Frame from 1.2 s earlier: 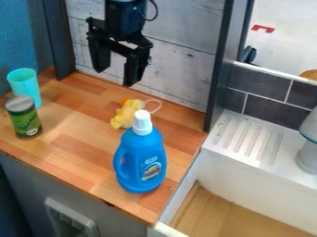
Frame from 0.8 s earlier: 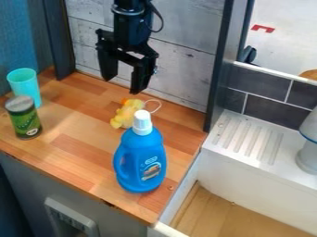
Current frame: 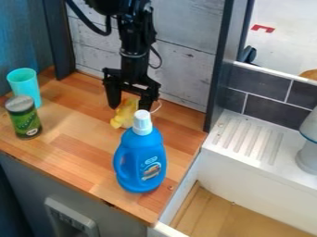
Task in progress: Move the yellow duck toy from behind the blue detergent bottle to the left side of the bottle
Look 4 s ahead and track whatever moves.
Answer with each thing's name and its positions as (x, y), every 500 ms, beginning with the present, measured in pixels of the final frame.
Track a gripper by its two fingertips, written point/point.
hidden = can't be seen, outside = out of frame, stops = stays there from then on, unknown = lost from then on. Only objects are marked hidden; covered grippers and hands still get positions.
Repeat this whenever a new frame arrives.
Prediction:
yellow plush duck toy: (128, 114) (128, 114) (125, 100) (88, 119) (65, 140) (71, 156) (77, 157) stops
black robot gripper: (114, 108)/(141, 119) (114, 118)/(139, 128) (117, 107)/(133, 113) (78, 127)/(95, 134) (53, 149)/(70, 157) (60, 164)/(77, 171) (58, 145)/(92, 151) (32, 94)/(68, 101) (0, 71)/(12, 79)

